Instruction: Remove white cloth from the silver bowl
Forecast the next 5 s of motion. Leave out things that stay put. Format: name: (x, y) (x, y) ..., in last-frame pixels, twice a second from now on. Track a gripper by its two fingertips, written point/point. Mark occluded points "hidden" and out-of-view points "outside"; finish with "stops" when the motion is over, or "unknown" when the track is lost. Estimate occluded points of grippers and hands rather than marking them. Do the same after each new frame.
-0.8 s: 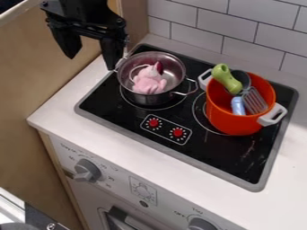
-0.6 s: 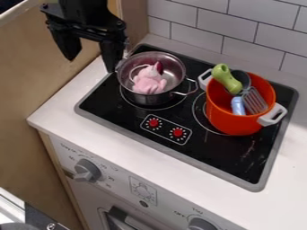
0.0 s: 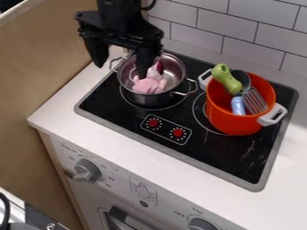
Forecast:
black robot gripper: (100, 67)/(142, 79) (107, 69)/(153, 81) (124, 68)/(169, 80) (137, 63)/(182, 74) (129, 54)/(171, 66) (113, 53)/(152, 64) (110, 53)/(149, 65) (124, 60)/(164, 72) (136, 67)/(177, 78) (138, 70)/(177, 81) (134, 74)/(172, 85)

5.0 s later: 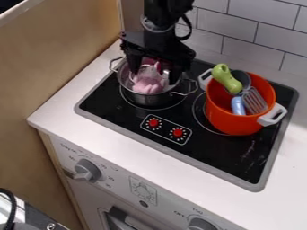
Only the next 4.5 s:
pink plush toy: (149, 80) (147, 80) (144, 80) (138, 81) (129, 81) (118, 76) (111, 64) (94, 64) (80, 68) (70, 77)
silver bowl with handles: (152, 78) (152, 78) (152, 78) (149, 80) (143, 82) (140, 83) stops
black robot gripper: (134, 74)/(172, 85) (129, 79)/(165, 90) (127, 81)/(162, 91) (124, 81)/(153, 91) (118, 78)/(141, 88) (108, 71)/(130, 82) (102, 60)/(123, 71) (87, 59)/(108, 71) (74, 63)/(94, 75) (65, 71)/(86, 83)

